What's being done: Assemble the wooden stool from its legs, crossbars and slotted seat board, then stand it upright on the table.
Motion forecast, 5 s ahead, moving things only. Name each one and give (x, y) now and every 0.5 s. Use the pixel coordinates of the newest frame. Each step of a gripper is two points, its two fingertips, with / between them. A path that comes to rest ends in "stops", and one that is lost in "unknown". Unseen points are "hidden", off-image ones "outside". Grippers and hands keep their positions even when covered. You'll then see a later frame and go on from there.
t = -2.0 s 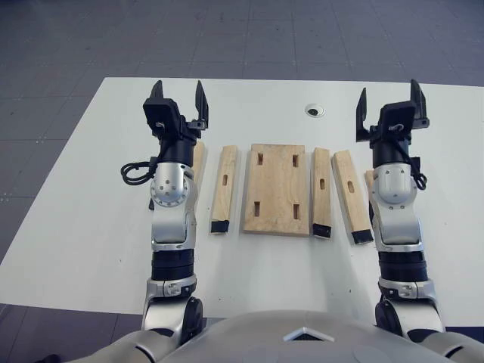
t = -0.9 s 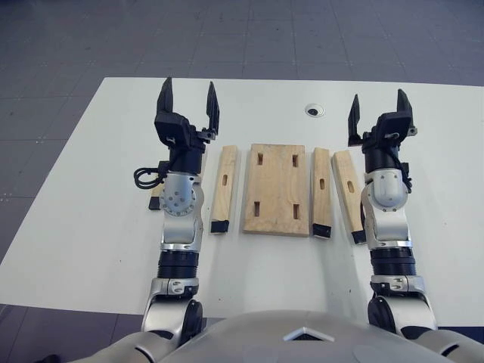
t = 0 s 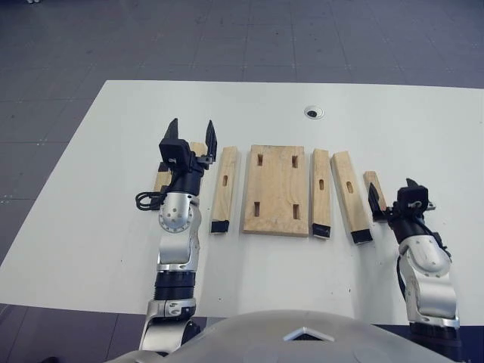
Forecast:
short wooden crossbar with one black end: (376, 196) (376, 196) (378, 195) (315, 114) (285, 84) (276, 87) (268, 91) (266, 90) (264, 89) (172, 90) (167, 155)
left gripper: (176, 118)/(210, 119) (175, 123)/(209, 123) (173, 115)/(207, 115) (252, 94)/(257, 98) (282, 80)/(275, 86) (280, 70)/(273, 78) (278, 61)/(271, 70) (275, 64)/(270, 69) (267, 63)/(263, 67) (169, 73)/(176, 70) (164, 144)/(171, 141)
right gripper: (371, 182)/(408, 178) (368, 202)/(392, 200) (374, 200)/(389, 200) (314, 129)/(330, 122) (285, 103)/(302, 92) (278, 108)/(294, 94) (271, 112)/(287, 97) (270, 111)/(285, 96) (278, 121)/(301, 98) (300, 139)/(326, 118) (310, 139)/(337, 119)

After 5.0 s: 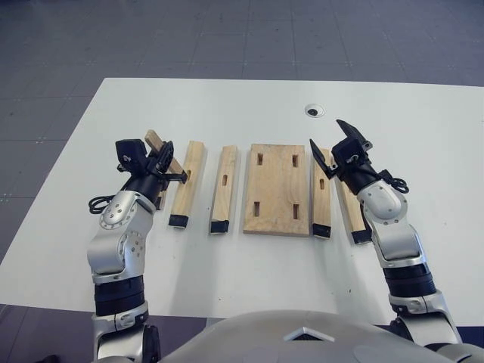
short wooden crossbar with one black end: (167, 155) (172, 149) (172, 155) (173, 159) (174, 162) stops
left gripper: (164, 144)/(171, 141) (171, 137)/(178, 135) (171, 141)/(178, 139) (170, 146)/(177, 144) (170, 150)/(177, 148) (161, 141)/(173, 140) (137, 114)/(160, 115) (118, 92)/(150, 94) (119, 92)/(149, 92) (121, 92)/(149, 91) (123, 109)/(149, 107)

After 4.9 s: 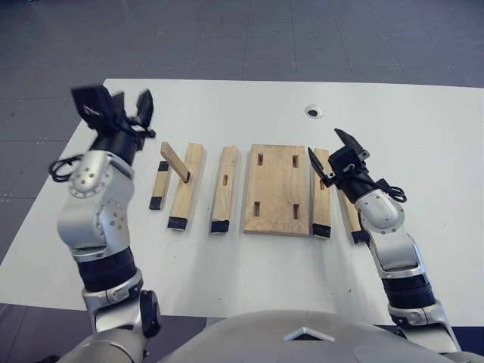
short wooden crossbar with one black end: (175, 163) (175, 163) (175, 163) (185, 161) (230, 51) (301, 3) (347, 3) (350, 8) (345, 11) (333, 26) (316, 52)
slotted wooden leg with black end: (187, 187) (187, 187) (187, 187) (193, 184) (245, 82) (314, 34) (360, 36) (372, 48) (370, 52) (361, 59) (351, 71)
left gripper: (122, 92)/(148, 89) (128, 177)/(154, 178) (163, 215)/(194, 219) (176, 208)/(196, 209) (218, 119)/(237, 121) (275, 80)/(288, 81) (309, 88)/(318, 88) (314, 101)/(323, 103) (312, 106)/(321, 107) (299, 118)/(309, 124) (280, 139)/(293, 152)
right gripper: (308, 147)/(334, 129) (316, 147)/(343, 129) (315, 146)/(343, 128) (315, 144)/(342, 126) (314, 123)/(326, 118) (319, 95)/(332, 83) (320, 76)/(346, 56) (320, 63)/(351, 46) (323, 56)/(343, 47) (321, 67)/(330, 64) (315, 86)/(318, 88)

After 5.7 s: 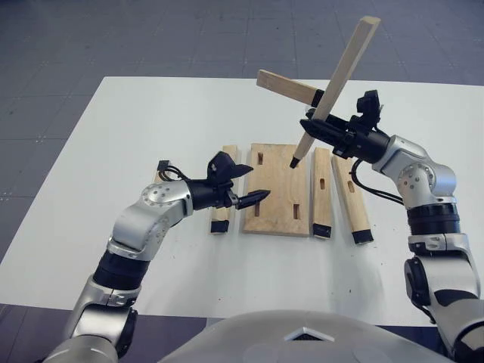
short wooden crossbar with one black end: (291, 88) (293, 94) (295, 99) (297, 107) (299, 124) (301, 135) (298, 131) (305, 122) (298, 126) stops
slotted wooden leg with black end: (336, 88) (338, 92) (340, 95) (341, 103) (340, 124) (342, 139) (340, 132) (345, 124) (339, 127) stops
left gripper: (253, 169)/(270, 191) (250, 170)/(263, 196) (246, 172)/(256, 201) (243, 173)/(250, 204) (243, 172)/(250, 202) (243, 173)/(252, 202) (245, 173)/(253, 202) (245, 171)/(254, 200) stops
right gripper: (306, 112)/(300, 121) (310, 116)/(303, 126) (313, 120)/(305, 131) (316, 126)/(307, 138) (317, 141)/(308, 153) (317, 150)/(307, 164) (315, 146)/(306, 160) (317, 144)/(311, 154) (313, 143)/(305, 157) (311, 142)/(303, 156) (312, 148)/(302, 163)

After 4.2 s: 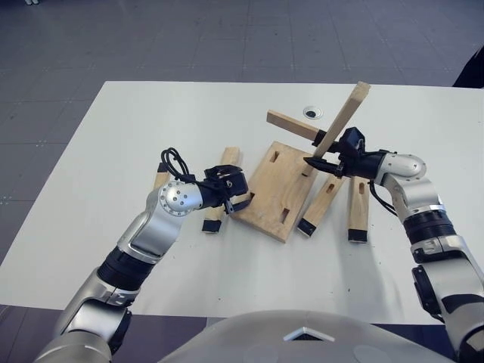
short wooden crossbar with one black end: (296, 127) (296, 123) (300, 123) (308, 120) (316, 118) (274, 104) (271, 95) stops
slotted wooden leg with black end: (337, 127) (336, 123) (340, 123) (349, 121) (358, 119) (312, 102) (308, 86) stops
slotted wooden leg with black end: (222, 189) (222, 189) (222, 189) (222, 189) (222, 189) (208, 185) (202, 184) stops
wooden seat board with four slots: (277, 191) (276, 188) (279, 188) (285, 186) (291, 184) (262, 170) (275, 163) stops
left gripper: (244, 170)/(252, 200) (242, 169)/(251, 199) (244, 168)/(253, 199) (249, 165)/(260, 193) (254, 162)/(268, 187) (219, 155)/(239, 175) (225, 157)/(247, 180) (239, 132)/(264, 157) (244, 150)/(261, 179) (221, 160)/(238, 188) (220, 100)/(251, 123)
right gripper: (312, 143)/(303, 158) (311, 141)/(302, 155) (312, 153)/(302, 169) (343, 137)/(337, 142) (374, 121)/(371, 115) (360, 122)/(357, 114) (361, 114)/(358, 106) (367, 86)/(365, 77) (364, 84)/(361, 75) (366, 75)/(363, 66) outside

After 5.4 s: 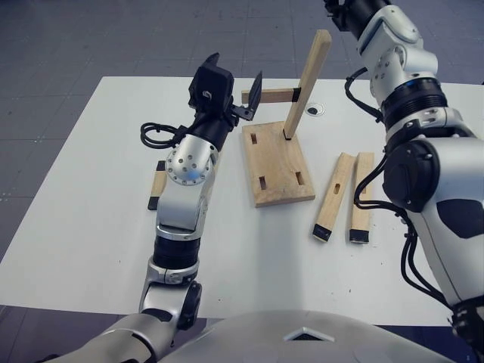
short wooden crossbar with one black end: (271, 96) (271, 96) (271, 96) (269, 99) (265, 104) (262, 109) (260, 111) stops
slotted wooden leg with black end: (308, 85) (308, 85) (308, 85) (306, 87) (303, 92) (300, 96) (299, 98) (300, 99) stops
wooden seat board with four slots: (278, 164) (278, 164) (278, 164) (276, 167) (273, 171) (270, 176) (269, 178) stops
left gripper: (219, 53)/(261, 71) (238, 113)/(264, 137) (250, 149)/(264, 178) (253, 143)/(268, 174) (251, 130)/(270, 161) (250, 116)/(273, 147) (247, 117)/(272, 147) (244, 127)/(269, 154) (240, 136)/(265, 161) (227, 136)/(255, 158) (215, 136)/(245, 156)

